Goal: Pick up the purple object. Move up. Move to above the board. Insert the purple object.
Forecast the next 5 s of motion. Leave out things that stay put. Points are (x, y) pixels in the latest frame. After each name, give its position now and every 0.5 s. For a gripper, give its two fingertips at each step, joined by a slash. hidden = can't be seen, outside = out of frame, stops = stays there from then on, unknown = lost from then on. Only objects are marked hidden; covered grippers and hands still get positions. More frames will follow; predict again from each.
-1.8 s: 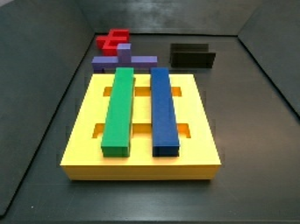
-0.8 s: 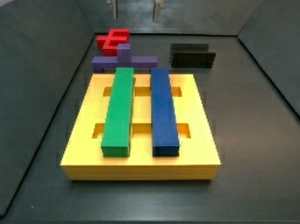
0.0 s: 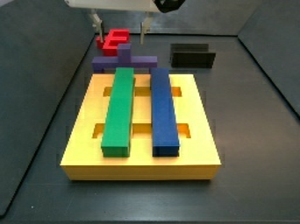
purple three-pronged block: (124, 63) (124, 63) (124, 63) (124, 63) (124, 63) (118, 62) (113, 61) (115, 61) (117, 53) (113, 22) (115, 3)
robot gripper: (103, 42)/(142, 44) (99, 49)/(138, 51) (97, 52)/(135, 54) (95, 52)/(132, 55) (95, 52)/(132, 55) (99, 52)/(126, 54) (102, 52)/(121, 53) (106, 51)/(123, 52) (107, 40)/(124, 42) outside outside

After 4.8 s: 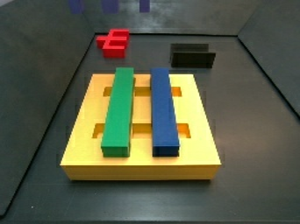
purple three-pronged block: (109, 1) (124, 5) (139, 10) (151, 20) (147, 57) (144, 81) (141, 89) (141, 96) (142, 102) (142, 107) (144, 109)
robot gripper: outside outside outside outside outside (129, 61)/(160, 63) (126, 70)/(157, 72) (126, 79)/(156, 80) (129, 83)/(157, 85) (132, 87)/(159, 89) (133, 91)/(160, 92)

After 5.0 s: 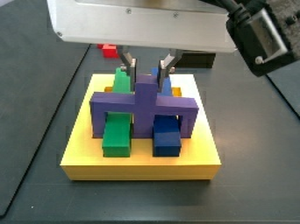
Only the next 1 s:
purple three-pronged block: (144, 109) (139, 118) (139, 118)
robot gripper: (133, 91)/(160, 92) (124, 106)/(152, 107) (124, 106)/(152, 107)

